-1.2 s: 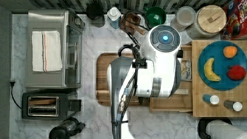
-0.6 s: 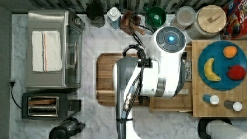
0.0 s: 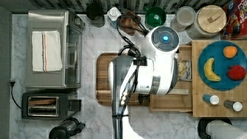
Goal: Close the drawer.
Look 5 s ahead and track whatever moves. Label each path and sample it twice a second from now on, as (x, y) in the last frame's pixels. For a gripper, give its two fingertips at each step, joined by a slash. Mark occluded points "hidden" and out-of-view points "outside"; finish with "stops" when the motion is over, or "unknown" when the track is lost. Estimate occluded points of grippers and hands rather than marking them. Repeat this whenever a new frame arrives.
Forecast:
wooden drawer with black handle: (171, 78) (171, 78) (171, 78) (171, 78) (171, 78) (171, 78) (176, 78) (185, 78) (197, 78) (208, 78) (208, 78)
bag of potato chips: (175, 71) (175, 71) (175, 71) (175, 71) (175, 71) (175, 71) (181, 71) (189, 71) (196, 71) hidden hidden
small pale wooden block: (178, 91) (178, 91) (178, 91) (178, 91) (178, 91) (178, 91) (183, 91) (191, 91) (197, 91) hidden hidden
gripper: (147, 68)/(135, 59) (137, 68)/(119, 63) (120, 66)/(113, 65) (126, 67)/(122, 67) (128, 74)/(125, 74) (132, 75)/(129, 75) (144, 75)/(141, 75) (152, 75)/(149, 76) (167, 75)/(164, 75) (180, 74)/(177, 74) (180, 74)/(177, 74)

